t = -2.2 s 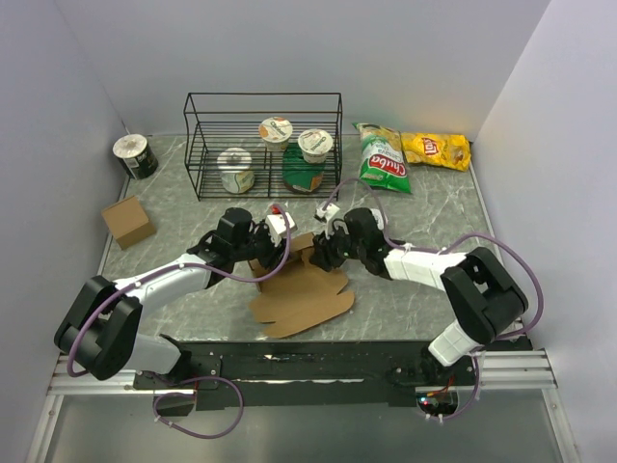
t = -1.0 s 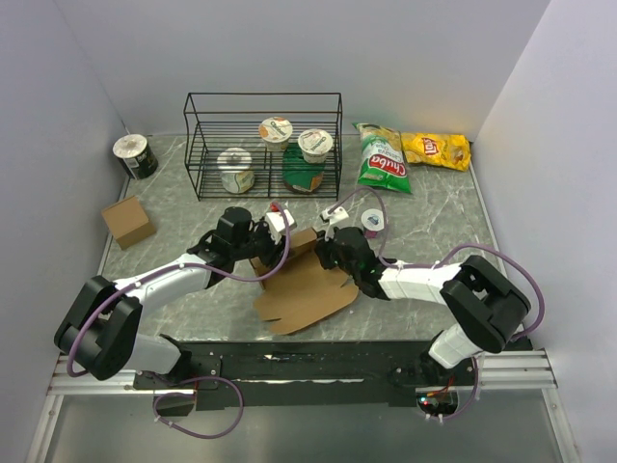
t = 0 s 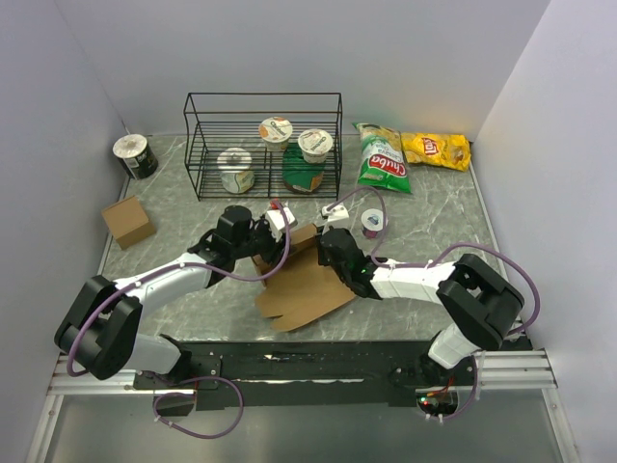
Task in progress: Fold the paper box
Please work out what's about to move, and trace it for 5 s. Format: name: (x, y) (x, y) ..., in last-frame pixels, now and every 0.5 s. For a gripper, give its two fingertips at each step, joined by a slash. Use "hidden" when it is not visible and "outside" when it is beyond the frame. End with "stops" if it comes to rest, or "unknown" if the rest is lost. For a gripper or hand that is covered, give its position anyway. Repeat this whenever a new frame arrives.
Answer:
brown paper box: (304, 278) (306, 276) (303, 272) (292, 262) (291, 259) (292, 259) (291, 259) (289, 251) stops
robot's left gripper: (288, 236)/(295, 249) (287, 240)/(295, 250) (283, 244)/(289, 251) (279, 245)/(287, 250) (267, 247)/(289, 247) (261, 234)/(282, 233) (263, 252)/(280, 250) (273, 270)/(286, 271) (251, 204)/(269, 208) (237, 177)/(254, 173) (231, 180)/(252, 180)
robot's right gripper: (320, 242)/(323, 241) (322, 241)/(334, 239) (319, 245)/(346, 237) (319, 225)/(351, 219) (322, 251)/(350, 248) (314, 278)/(338, 277) (314, 260)/(335, 262) (299, 222)/(319, 222) (336, 228)/(360, 226) (307, 280)/(331, 270) (308, 277)/(328, 269)

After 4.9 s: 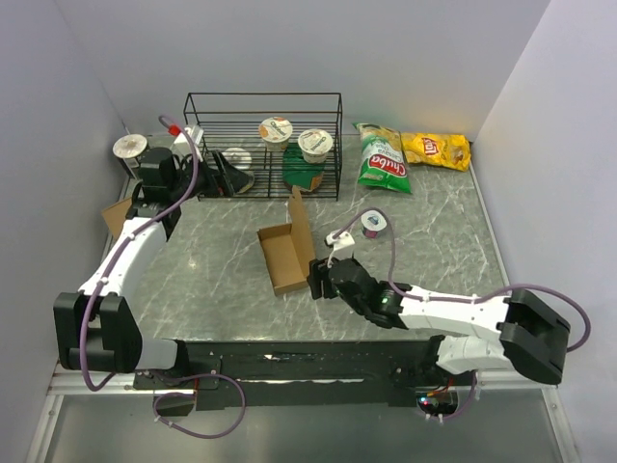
brown paper box: (288, 249) (289, 249) (292, 249) (294, 249) (295, 251) (294, 251) (295, 250) (297, 248) (300, 243) stops
robot's left gripper: (231, 177)/(252, 177) (233, 187)/(253, 189) (240, 206)/(257, 210) (246, 207)/(261, 219) (246, 218)/(261, 230) (253, 213)/(266, 224) (262, 222)/(270, 229) (263, 224)/(268, 227) (271, 230)/(271, 230) stops
robot's right gripper: (307, 277)/(328, 270) (308, 260)/(317, 255) (317, 248)/(320, 245) (316, 241)/(317, 240) (319, 241)/(320, 241) (320, 244)/(321, 243) (320, 242)/(321, 241) (322, 240)/(323, 239) (324, 234)/(335, 224) (334, 236)/(355, 222) (335, 234)/(355, 221)

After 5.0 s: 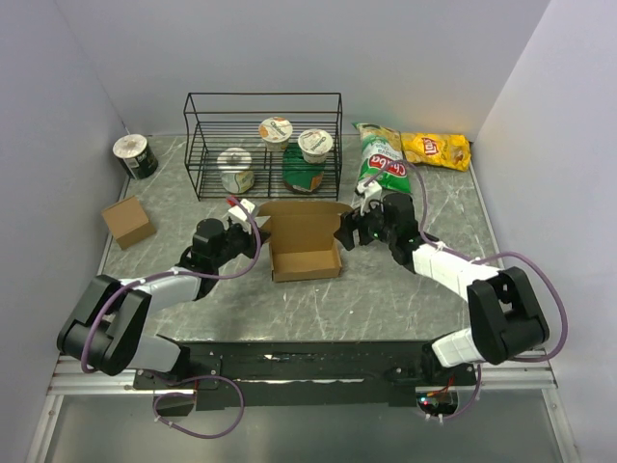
robot's left gripper: (269, 232)/(269, 232) (269, 233)/(270, 233) (270, 232)/(270, 232) (266, 230)/(266, 230) (268, 231)/(268, 231) (270, 232)/(284, 236) (261, 229)/(280, 238) (256, 235)/(270, 241) (258, 237)/(258, 237) (264, 238)/(264, 238) (268, 238)/(268, 238)
robot's right gripper: (335, 234)/(355, 221) (335, 229)/(344, 223) (336, 229)/(337, 228) (331, 231)/(331, 231) (331, 233)/(331, 233) (335, 235)/(335, 235) (333, 235)/(333, 235) (332, 235)/(332, 235) (332, 235)/(332, 235) (333, 236)/(333, 236) (334, 242)/(334, 242)

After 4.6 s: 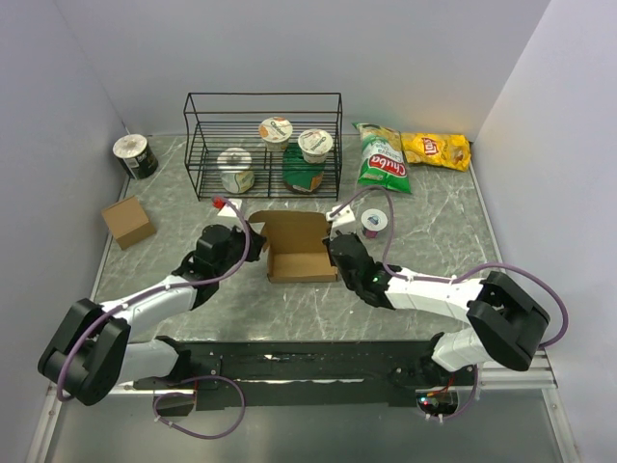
brown paper box: (299, 246) (299, 248) (300, 253) (300, 257) (301, 258) (300, 263) (304, 266) (310, 267) (312, 266) (315, 264) (318, 261)
robot's left gripper: (265, 238)/(265, 238) (269, 238)/(269, 238) (270, 243)/(270, 243) (271, 249)/(271, 249) (271, 252)/(271, 252) (270, 255)/(270, 255) (273, 260)/(273, 260) (276, 261)/(276, 261) (282, 261)/(282, 261) (275, 265)/(288, 269) (267, 276)/(294, 286)
robot's right gripper: (334, 238)/(334, 238) (335, 243)/(335, 243) (336, 247)/(336, 247) (335, 247)/(335, 247) (333, 248)/(333, 248) (334, 254)/(334, 254) (321, 273)/(348, 267) (322, 296)/(346, 278) (311, 248)/(338, 238) (303, 264)/(328, 259) (306, 260)/(331, 256)

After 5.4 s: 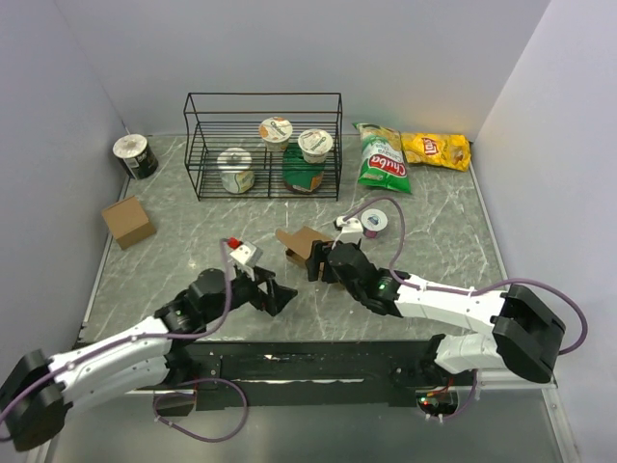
brown paper box: (320, 258) (324, 257) (324, 257) (325, 258) (327, 259) (329, 260) (330, 262) (330, 265) (331, 267) (331, 261) (334, 255)
robot's left gripper: (274, 273)/(296, 289) (279, 215)/(302, 224) (288, 227)/(310, 234) (295, 237)/(305, 239) (294, 239)/(305, 242) (291, 234)/(305, 238) (298, 244)/(304, 245) (288, 238)/(305, 242) (267, 237)/(285, 239) (266, 233)/(284, 234) (265, 232)/(283, 234)
robot's right gripper: (307, 261)/(332, 258) (306, 262)/(332, 259) (307, 262)/(332, 258) (307, 263)/(333, 259) (310, 268)/(338, 262) (320, 254)/(346, 248) (327, 264)/(346, 259) (319, 263)/(345, 246) (310, 268)/(331, 245) (314, 263)/(333, 242) (322, 255)/(334, 243)

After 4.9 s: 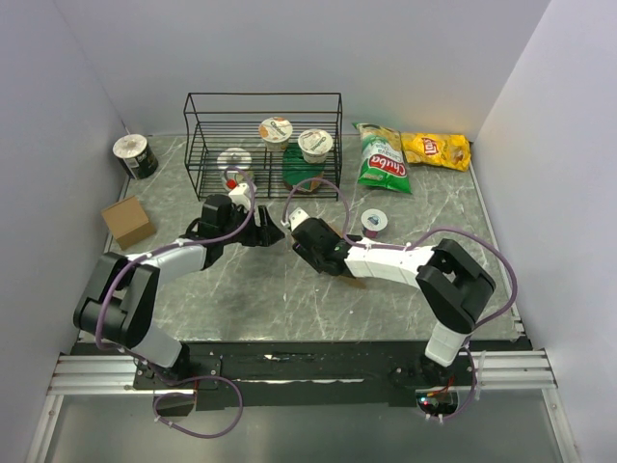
brown paper box: (334, 255) (335, 255) (332, 263) (335, 261) (338, 258) (342, 254) (347, 250) (349, 245) (321, 262) (313, 266) (313, 266)
robot's left gripper: (265, 233)/(283, 234) (260, 232)/(279, 233) (253, 221)/(276, 224) (253, 221)/(275, 224) (257, 221)/(278, 225) (262, 221)/(281, 227) (264, 222)/(283, 229) (266, 222)/(284, 229) (267, 233)/(283, 243) (258, 238)/(277, 244) (270, 248)/(276, 245)
robot's right gripper: (320, 257)/(334, 243) (322, 256)/(333, 245) (309, 267)/(331, 246) (315, 254)/(337, 232) (324, 258)/(346, 236) (327, 249)/(350, 230) (329, 242)/(352, 224) (330, 238)/(353, 221) (305, 252)/(322, 234) (306, 253)/(325, 234) (312, 259)/(333, 241)

